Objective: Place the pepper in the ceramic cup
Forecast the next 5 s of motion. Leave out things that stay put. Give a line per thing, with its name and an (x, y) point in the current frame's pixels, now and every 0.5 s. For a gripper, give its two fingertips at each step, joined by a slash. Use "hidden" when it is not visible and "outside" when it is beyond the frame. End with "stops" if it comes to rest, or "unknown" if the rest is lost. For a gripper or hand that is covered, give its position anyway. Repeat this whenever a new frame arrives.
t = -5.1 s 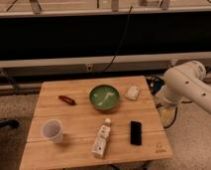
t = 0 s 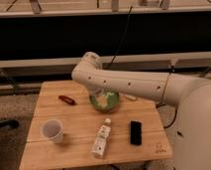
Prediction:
robot's right gripper: (104, 107)/(92, 89) (100, 110)/(86, 93) (96, 112)/(82, 96) (94, 112)/(79, 99) (93, 113)/(77, 101) (93, 114)/(77, 102) (91, 114)/(75, 104) (90, 114)/(73, 105) (88, 113)/(70, 106) (87, 112)/(68, 106) (84, 109)/(65, 105)

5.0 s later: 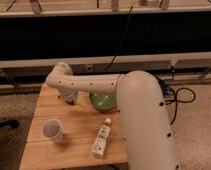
robot's right gripper: (84, 109)/(65, 105) (82, 106)/(62, 103) (82, 103)/(61, 102) (82, 102)/(62, 103) (81, 102)/(61, 103) (81, 102)/(60, 105) (80, 103)/(59, 106) (78, 103)/(57, 106) (77, 102)/(56, 106) stops

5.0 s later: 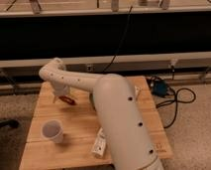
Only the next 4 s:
robot's right gripper: (76, 101)/(56, 105) (76, 101)/(55, 106) (76, 101)/(56, 106) (76, 101)/(56, 106) (77, 102)/(56, 107) (76, 101)/(56, 106) (76, 101)/(56, 106) (77, 101)/(57, 106) (80, 99)/(60, 105)

